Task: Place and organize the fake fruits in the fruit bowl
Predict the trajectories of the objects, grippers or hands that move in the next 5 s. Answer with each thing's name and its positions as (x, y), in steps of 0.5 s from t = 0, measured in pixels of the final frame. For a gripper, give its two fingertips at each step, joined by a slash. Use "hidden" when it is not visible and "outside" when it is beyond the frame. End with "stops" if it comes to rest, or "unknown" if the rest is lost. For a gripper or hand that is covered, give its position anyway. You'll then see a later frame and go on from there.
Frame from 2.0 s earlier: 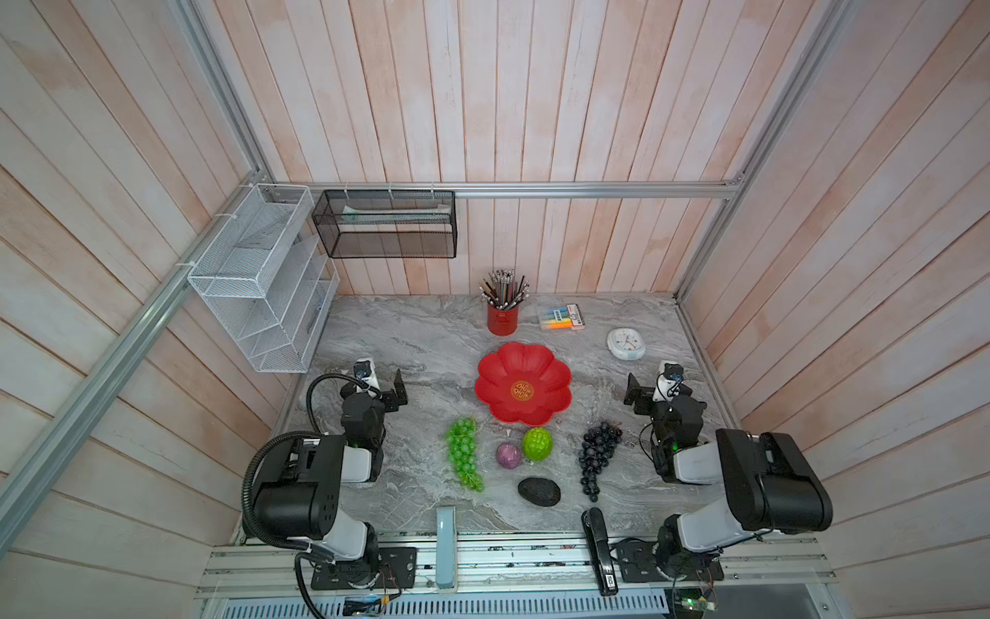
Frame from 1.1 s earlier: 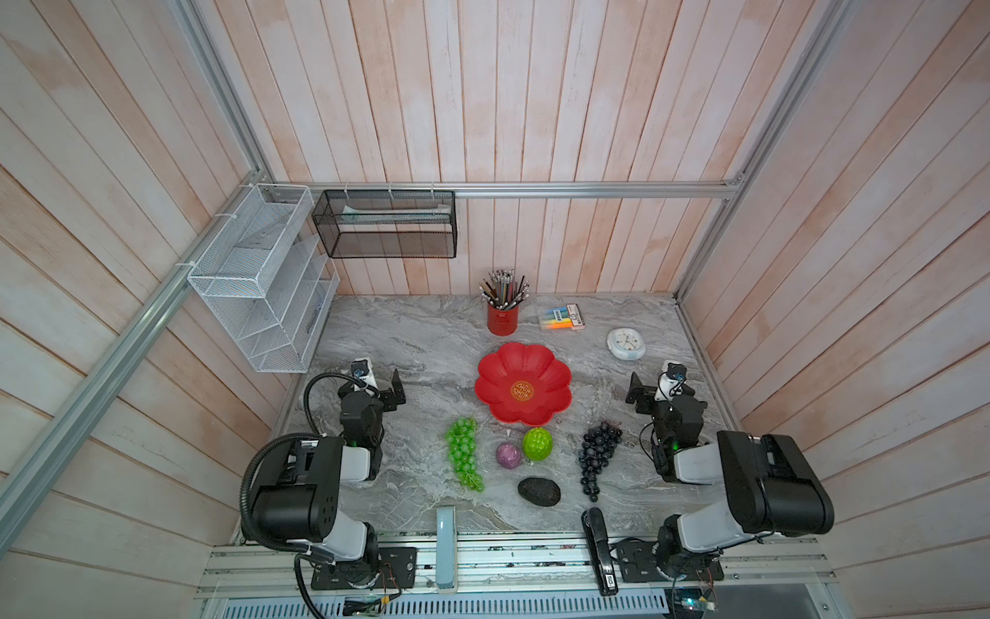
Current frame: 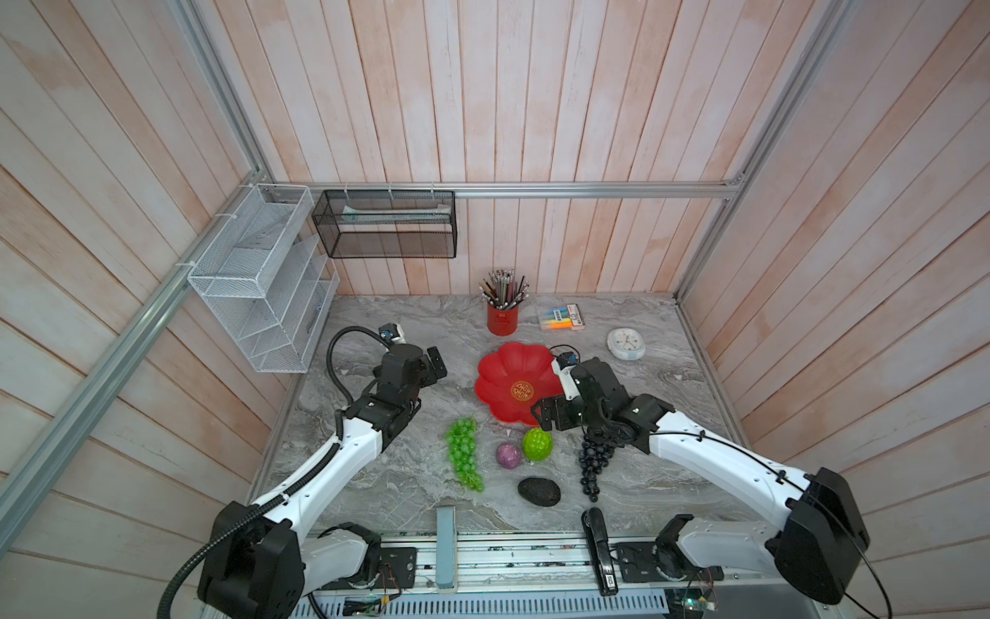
round green fruit: (537, 444) (537, 444) (537, 444) (539, 443) (558, 401) (537, 370) (528, 370) stops
robot's left gripper: (397, 363)/(435, 350) (402, 370)/(438, 355) (400, 369)/(436, 354) (396, 370)/(433, 355) (396, 372)/(433, 357) (391, 377)/(429, 362) (396, 381)/(433, 365) (397, 387)/(434, 373) (423, 390)/(459, 381) (485, 442)/(518, 444) (495, 448)/(527, 449)
robot's right gripper: (532, 409)/(565, 402) (521, 439)/(553, 431) (527, 443)/(556, 435) (529, 442)/(553, 435) (547, 404)/(573, 401) (525, 367)/(548, 362) (517, 372)/(538, 367) (511, 369)/(536, 362) (512, 350)/(541, 340) (544, 361)/(576, 354) (548, 368)/(579, 362)

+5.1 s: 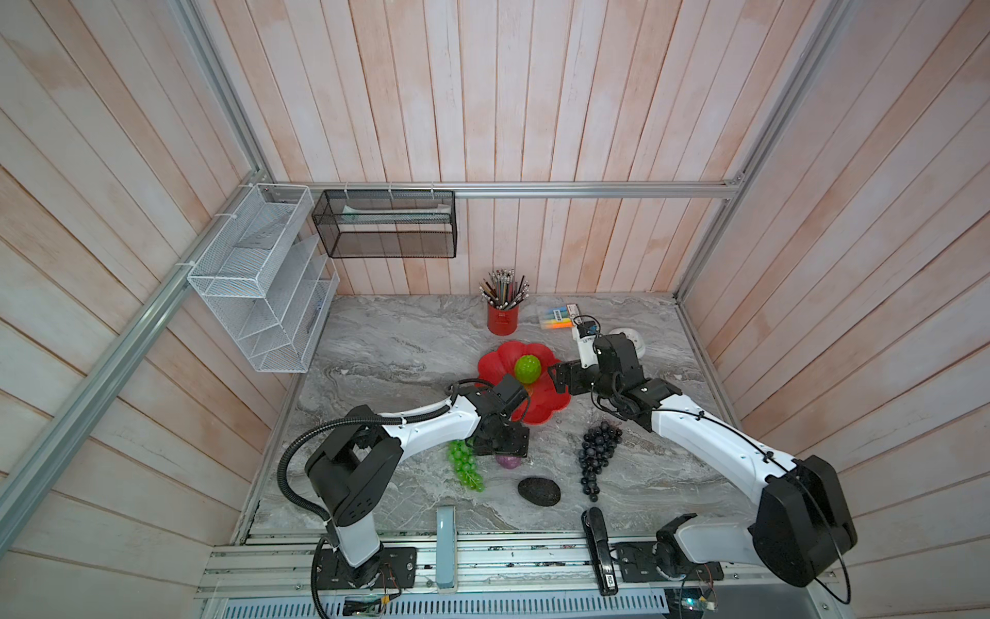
round purple fruit: (509, 455) (507, 454) (504, 449) (496, 383) (504, 372) stops
robot's left gripper: (495, 452)/(526, 453) (498, 454)/(518, 456) (497, 447)/(516, 448) (490, 376)/(508, 374) (499, 371)/(516, 370) (500, 373)/(517, 371) (497, 375)/(519, 372) (491, 365)/(514, 362) (466, 376)/(494, 373) (449, 382)/(477, 376) (449, 382)/(476, 376)
robot's right gripper: (549, 369)/(580, 363) (557, 372)/(587, 368) (557, 371)/(587, 369) (551, 365)/(579, 362) (548, 365)/(575, 362) (546, 372)/(572, 369) (548, 380)/(574, 376) (547, 390)/(574, 383) (522, 468)/(547, 447) (521, 503)/(544, 480) (532, 502)/(546, 489)

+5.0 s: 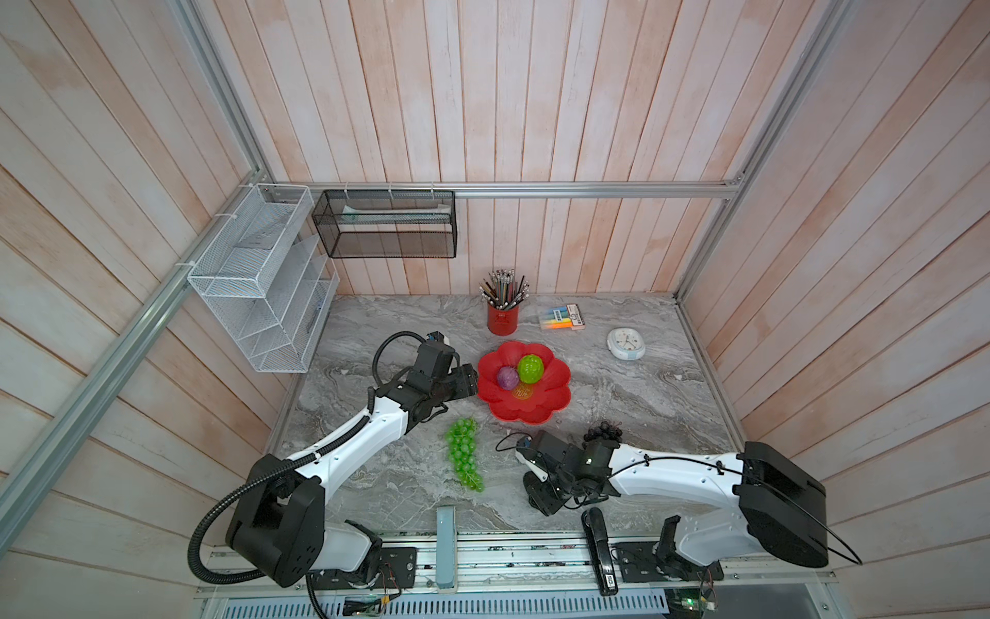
dark avocado: (540, 491) (541, 435) (529, 395) stops
robot's left gripper: (449, 382)/(476, 376) (442, 382)/(469, 375) (437, 385)/(464, 378) (432, 390)/(460, 382) (433, 405)/(462, 399) (440, 406)/(466, 404) (454, 410)/(476, 409) (464, 417)/(470, 416) (468, 410)/(468, 410) (467, 412)/(485, 415) (466, 417)/(480, 422)
robot's right gripper: (532, 502)/(546, 489) (528, 443)/(544, 434) (516, 399)/(531, 391) (516, 404)/(529, 395) (512, 404)/(532, 391) (513, 385)/(536, 370) (520, 395)/(545, 380) (520, 395)/(544, 381) (519, 396)/(542, 382) (522, 399)/(546, 385) (530, 405)/(554, 392)

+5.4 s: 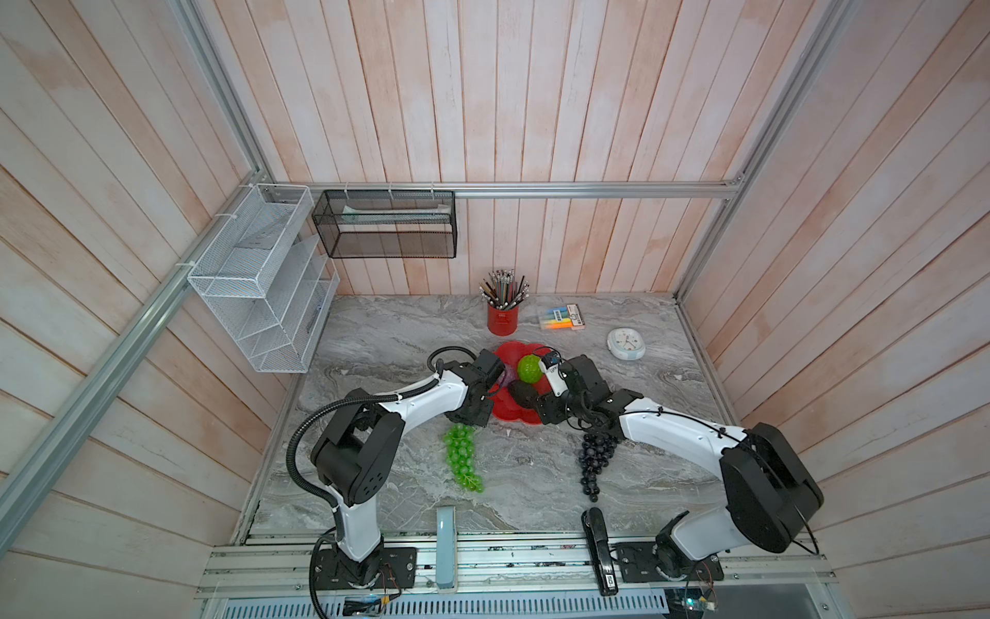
green grape bunch: (461, 455) (466, 451) (480, 416) (510, 389) (522, 384) (517, 391) (507, 393) stops
robot's left gripper: (470, 417)/(471, 418) (473, 409)/(473, 409) (483, 395)/(483, 395) (525, 350)/(526, 350) (541, 359)/(541, 359) (530, 371)/(530, 371) (508, 368)/(508, 368) (503, 365)/(503, 365) (493, 357)/(501, 354) (478, 352)/(496, 349) (489, 358)/(495, 358)
robot's right gripper: (533, 404)/(557, 392) (532, 403)/(557, 391) (535, 394)/(560, 383) (556, 364)/(582, 358) (560, 371)/(586, 366) (561, 366)/(586, 361) (543, 378)/(565, 371) (523, 381)/(539, 374) (512, 391)/(525, 384) (523, 369)/(537, 363) (540, 380)/(554, 376)

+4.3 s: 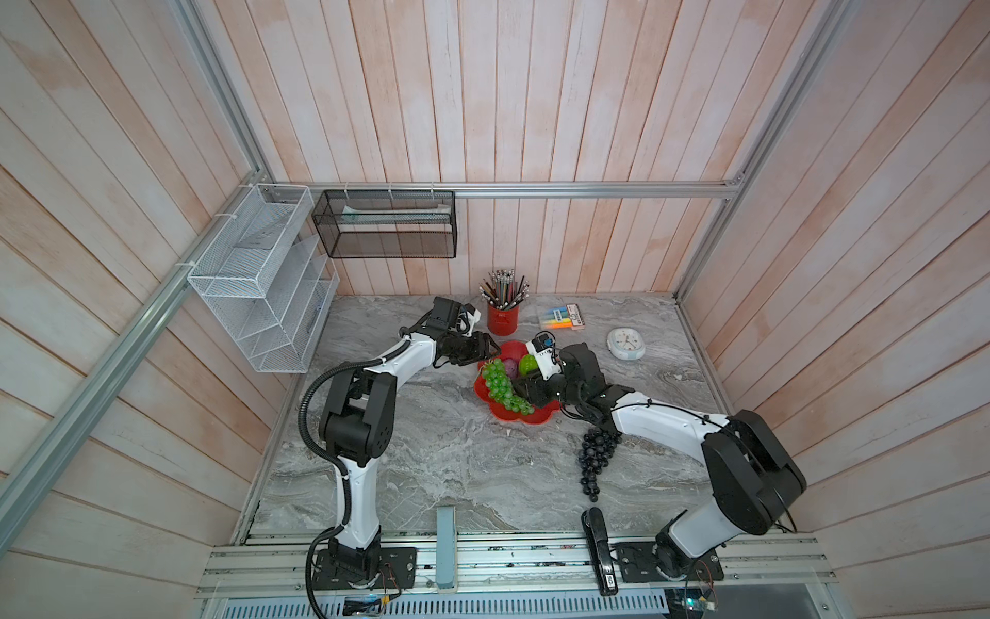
black grape bunch: (597, 457) (597, 457) (597, 457) (597, 457) (597, 457) (597, 457) (597, 457) (597, 456) (603, 447) (607, 398) (582, 384)
robot's left gripper: (485, 356)/(501, 351) (479, 353)/(490, 352) (489, 359)/(495, 358) (486, 359)/(495, 358) (472, 337)/(489, 335) (464, 362)/(481, 359) (463, 365)/(480, 362) (462, 365)/(479, 362) (461, 365)/(478, 361) (457, 365)/(475, 362) (454, 369)/(472, 365)
robot's right gripper: (513, 382)/(526, 375) (537, 377)/(552, 372) (541, 380)/(554, 376) (544, 381)/(558, 378) (612, 384)/(634, 394) (617, 418)/(635, 433) (611, 420)/(620, 426) (610, 417)/(613, 419) (618, 405)/(619, 405) (615, 375)/(616, 376) (589, 343)/(590, 343)

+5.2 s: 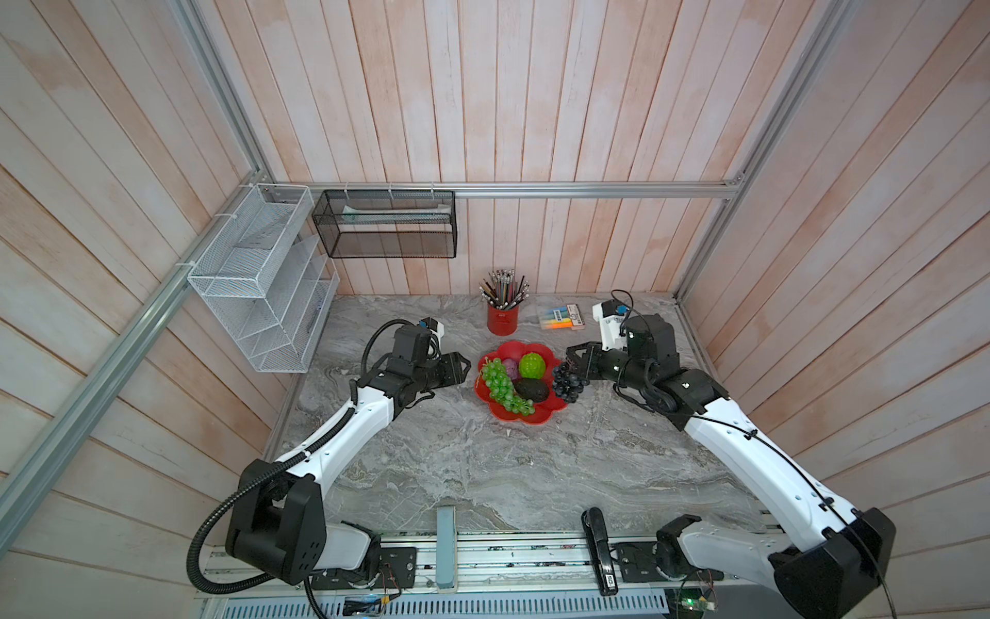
black grape bunch: (568, 382) (542, 386) (531, 390) (543, 392) stops
robot's right gripper: (567, 350)/(568, 350) (537, 353)/(538, 353) (528, 355)/(529, 356) (547, 364)/(548, 364) (555, 363)/(556, 363) (548, 355)/(549, 355) (535, 354)/(536, 354) (532, 349)/(543, 347) (566, 367)/(570, 366) (558, 377)/(560, 377) (563, 369)/(569, 368)

